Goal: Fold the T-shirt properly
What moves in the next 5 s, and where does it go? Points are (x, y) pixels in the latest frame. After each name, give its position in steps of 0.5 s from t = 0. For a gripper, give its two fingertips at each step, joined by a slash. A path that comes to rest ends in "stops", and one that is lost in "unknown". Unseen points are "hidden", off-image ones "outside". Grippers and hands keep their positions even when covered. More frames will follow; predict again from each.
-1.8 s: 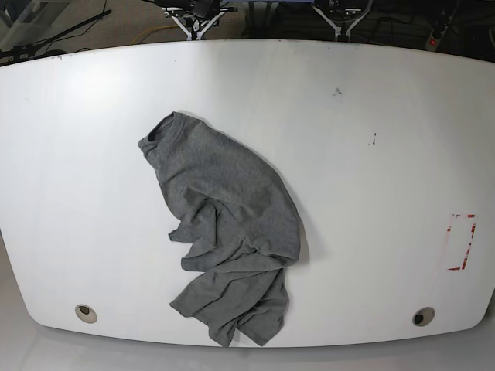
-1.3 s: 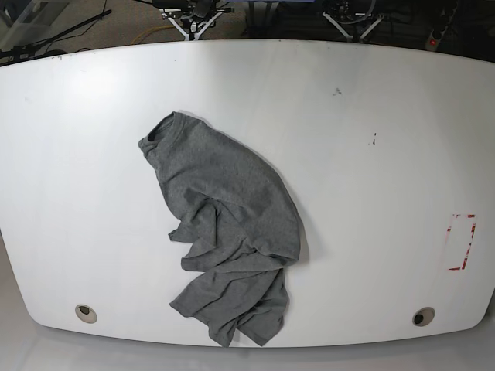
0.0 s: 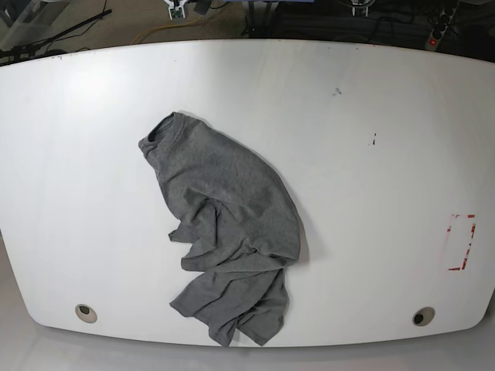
robot's left gripper: outside outside (386, 1)/outside (400, 16)/(374, 12) (404, 52)/(373, 47) (409, 68)/(371, 63) (410, 74)/(371, 70) (410, 80)/(371, 76) (411, 86)/(373, 83) (410, 88)/(372, 84) (412, 103)/(373, 100)
robot's right gripper: (192, 0)/(187, 1) outside outside outside (177, 44)/(171, 45) (181, 96)/(167, 100) (187, 152)/(168, 158) (179, 188)/(162, 193) (183, 196)/(167, 202) (168, 201)/(145, 206) (189, 196)/(166, 200)

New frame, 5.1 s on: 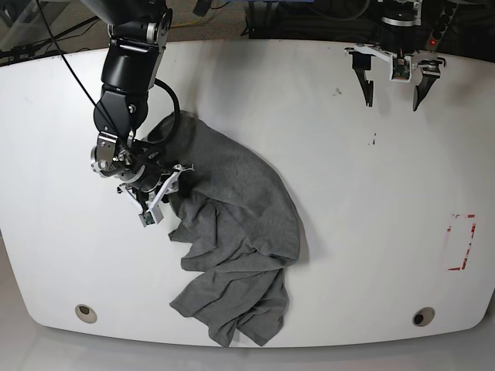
grey T-shirt: (229, 226) (223, 222) (209, 207) (203, 200) (202, 199) (203, 201) (207, 208) (217, 225) (243, 271) (284, 304) (267, 268)
robot's left gripper: (412, 104)/(374, 101) (416, 134)/(378, 132) (386, 188)/(346, 184) (334, 237)/(296, 232) (297, 250)/(263, 244) (281, 231)/(256, 228) (265, 225)/(263, 225) (285, 241)/(283, 241) (343, 297)/(341, 296) (424, 368)/(422, 369) (395, 320)/(393, 320)
robot's right gripper: (186, 196)/(170, 199) (172, 198)/(171, 199) (163, 178)/(161, 179) (152, 162)/(150, 163) (154, 165)/(152, 165) (153, 163)/(152, 164) (152, 175)/(151, 175) (147, 232)/(146, 232) (146, 316)/(144, 316) outside (152, 331)/(150, 332)

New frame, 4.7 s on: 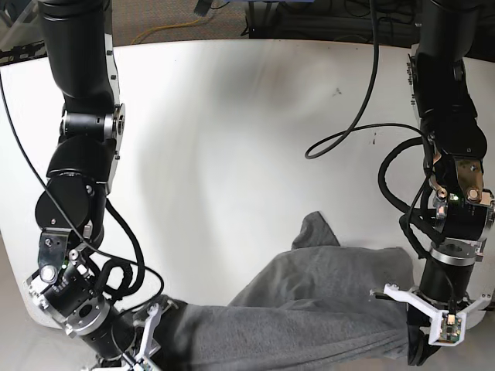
grey T-shirt: (302, 309) (244, 240) (251, 207) (249, 206) (249, 206) (249, 206) (249, 206) (250, 206) (255, 208) (268, 220) (280, 281)
robot's left gripper: outside (371, 268)/(370, 268) (358, 174)/(357, 174) (363, 163)/(361, 163) (382, 217)/(341, 208) (407, 239)/(371, 239) (403, 228)/(370, 229) (391, 221)/(370, 222) (386, 229)/(384, 229) (404, 258)/(403, 258) (452, 301)/(450, 301)
robot's right gripper: outside (142, 282)/(140, 283) (133, 205)/(131, 206) (133, 173)/(132, 174) (142, 175)/(141, 175) (142, 176)/(140, 176) (142, 176)/(141, 177) (142, 176)/(141, 177) (141, 182)/(140, 183) (127, 234)/(126, 235) (107, 319)/(106, 319)

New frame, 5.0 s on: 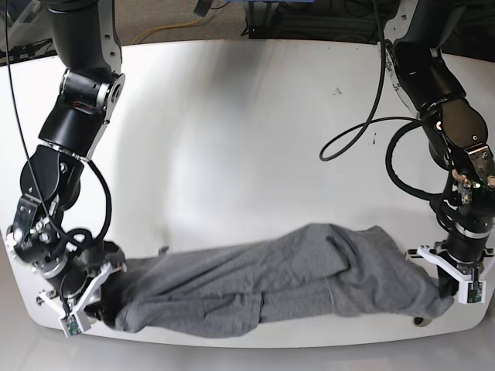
grey T-shirt: (280, 281) (288, 271) (293, 256) (284, 209) (276, 167) (278, 159) stops
robot's left gripper: (447, 298)/(446, 298) outside (466, 273)/(464, 273) (442, 194)/(441, 194) (448, 160)/(447, 159) (455, 149)/(442, 146) (463, 159)/(434, 151) (467, 175)/(437, 167) (464, 191)/(434, 182) (467, 203)/(436, 196) (458, 208)/(425, 205)
robot's right gripper: (109, 312)/(107, 312) outside (116, 288)/(115, 289) (121, 190)/(120, 191) (128, 155)/(127, 156) (147, 143)/(125, 148) (133, 169)/(107, 171) (112, 186)/(90, 184) (124, 191)/(103, 187) (153, 192)/(132, 189) (153, 187)/(152, 187)

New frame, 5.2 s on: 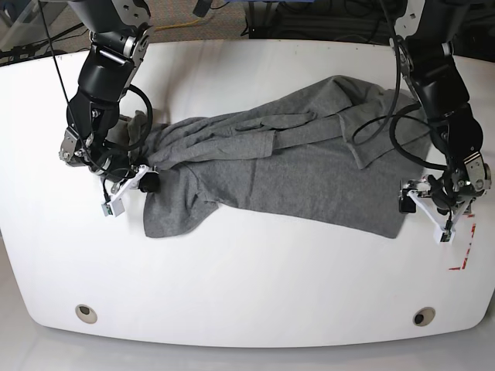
grey T-shirt: (281, 158) (281, 158) (279, 158) (281, 194) (283, 229) (285, 263) (286, 291) (286, 303) (279, 253) (273, 211) (272, 194)
robot's left gripper: (443, 217)/(409, 214) (420, 215)/(389, 216) (394, 218)/(372, 217) (380, 215)/(379, 215) (404, 245)/(403, 245) (452, 325)/(451, 325) outside (467, 331)/(465, 330) (432, 231)/(431, 230) (435, 166)/(434, 165) (426, 134)/(425, 133)
robot's right gripper: (153, 187)/(152, 187) (153, 188)/(152, 188) (148, 195)/(147, 195) (147, 197)/(146, 197) (136, 244)/(135, 244) (108, 343)/(107, 344) outside (84, 331)/(83, 331) (105, 236)/(104, 237) (125, 166)/(124, 166) (135, 124)/(134, 125)

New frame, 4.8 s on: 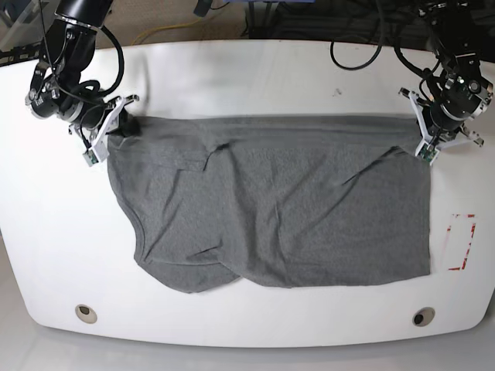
grey T-shirt: (270, 199) (275, 186) (281, 173) (286, 160) (294, 151) (294, 152) (292, 152) (292, 152) (293, 152) (291, 155) (285, 168)
robot's left gripper: (427, 145)/(426, 145) (428, 121)/(427, 121) (441, 99)/(440, 98) (449, 110)/(448, 109) (450, 112)/(449, 111) (451, 111)/(450, 110) (451, 112)/(450, 111) (451, 112)/(450, 111) (451, 112)/(450, 111) (451, 114)/(450, 113) (432, 168)/(431, 168)
robot's right gripper: (133, 137)/(132, 137) (140, 117)/(139, 117) (138, 95)/(137, 95) (142, 98)/(141, 99) (145, 106)/(122, 113) (157, 85)/(137, 89) (156, 88)/(136, 89) (138, 99)/(117, 100) (161, 104)/(141, 104) (140, 107)/(140, 107) (110, 159)/(109, 159)

